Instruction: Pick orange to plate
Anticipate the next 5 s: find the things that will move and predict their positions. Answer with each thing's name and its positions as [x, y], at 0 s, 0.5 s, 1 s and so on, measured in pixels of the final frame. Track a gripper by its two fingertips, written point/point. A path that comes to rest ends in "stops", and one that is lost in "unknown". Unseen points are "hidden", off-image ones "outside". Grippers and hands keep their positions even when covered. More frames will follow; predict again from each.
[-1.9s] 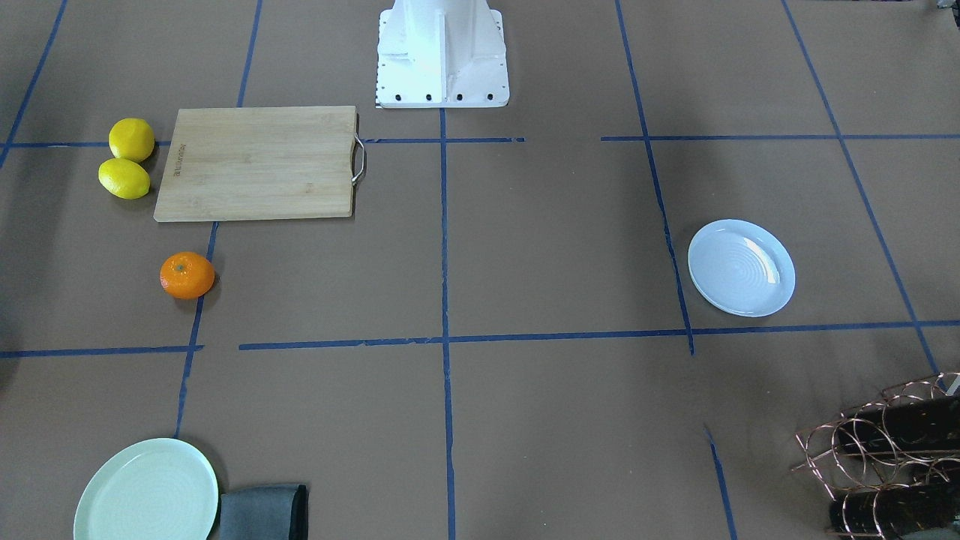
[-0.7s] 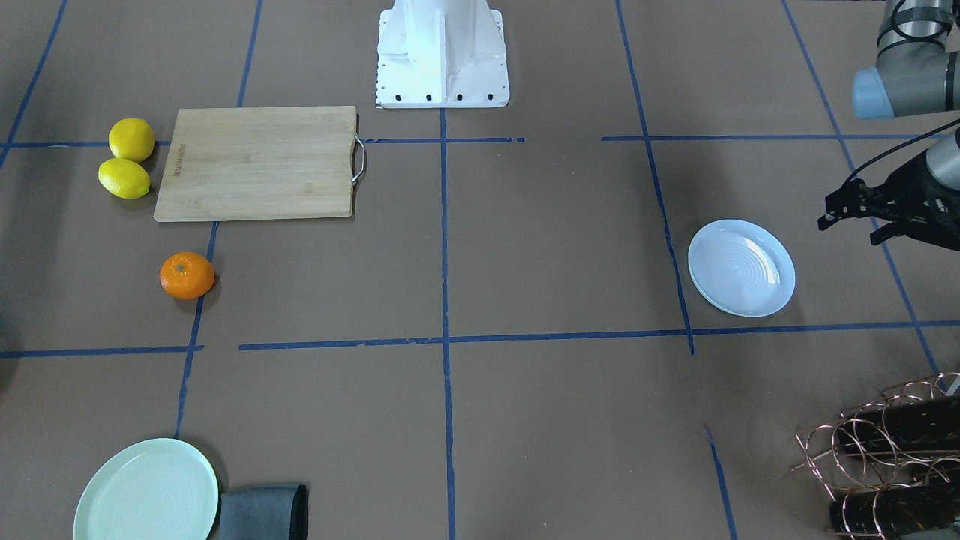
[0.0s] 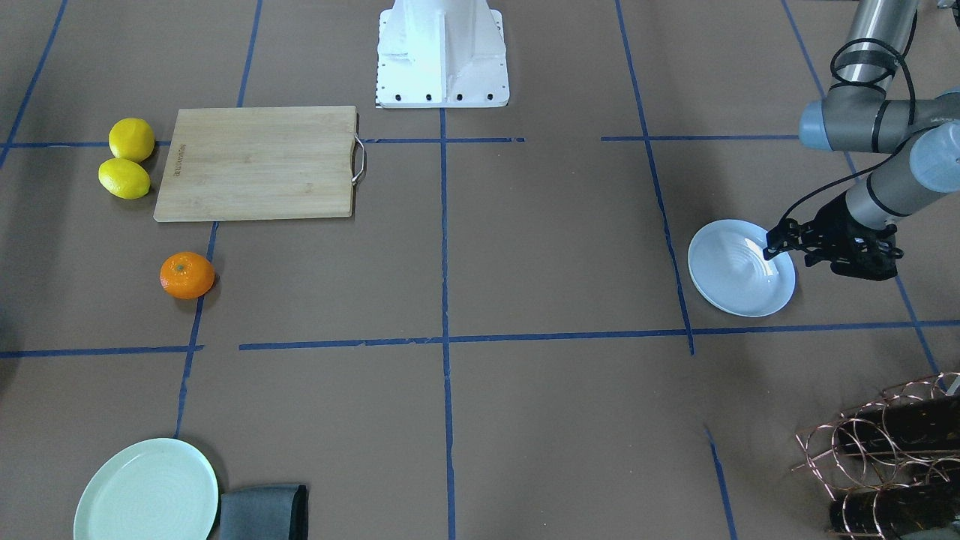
pale blue plate: [741, 267] [733, 258] [702, 251] [610, 247] [515, 243] [425, 240] [435, 245] stops
robot's left gripper: [806, 261]/[765, 254] [783, 263]/[771, 261] [755, 254]/[753, 253] [622, 238]/[621, 238] [478, 220]/[477, 220] [476, 230]/[474, 230] [490, 234]/[487, 235] [499, 214]/[472, 212] [510, 199]/[467, 195] [511, 191]/[466, 184] [544, 192]/[499, 182]
robot's right gripper: outside outside outside outside outside outside outside outside [82, 206]/[29, 222] [181, 238]/[126, 246] [203, 257]/[148, 263]

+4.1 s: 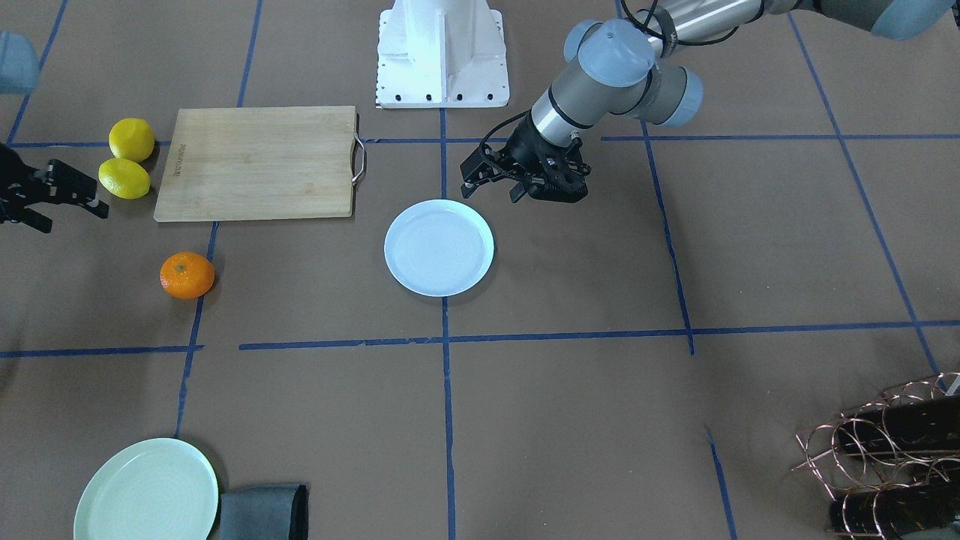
orange: [187, 274] [187, 274] [187, 274] [188, 275] [189, 276] [275, 261] [368, 245] [434, 235] [436, 241] stops
robot's left gripper: [510, 198]/[466, 193] [516, 188]/[471, 181] [546, 193]/[501, 184] [548, 194]/[503, 186] [546, 192]/[501, 183] [544, 179]/[499, 166] [579, 183]/[533, 167] [621, 193]/[575, 177] [622, 195]/[576, 179] [620, 195]/[574, 179] [640, 201]/[593, 182]
robot's right gripper: [104, 214]/[51, 228] [188, 241]/[133, 250] [204, 258]/[149, 265] [213, 272]/[158, 278] [221, 280]/[169, 286] [267, 263]/[224, 268] [421, 237]/[379, 238] [460, 247]/[419, 245] [460, 252]/[420, 250] [464, 249]/[414, 246] [392, 226]/[337, 224]

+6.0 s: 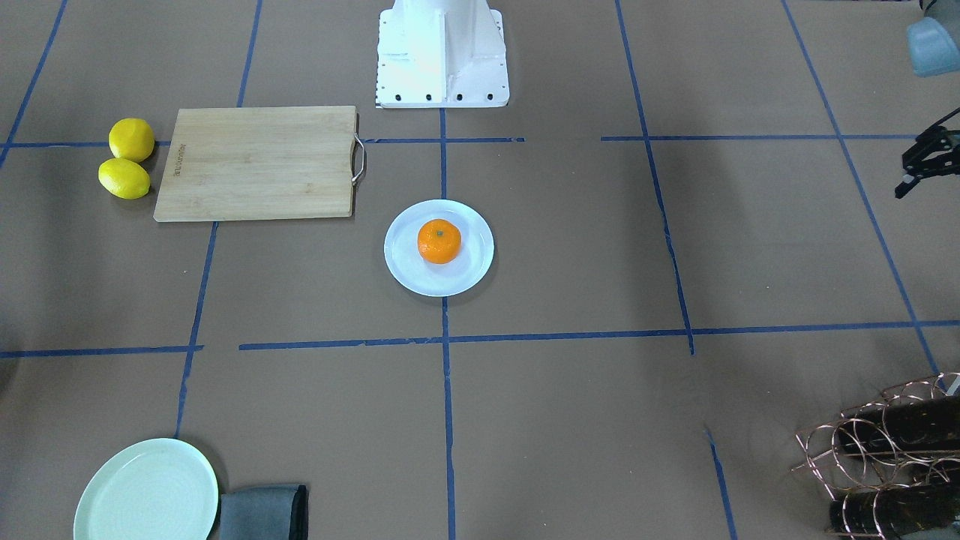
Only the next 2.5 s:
robot's left gripper: [958, 221]/[897, 196] outside outside outside/[951, 157] outside/[949, 171] outside/[950, 178]

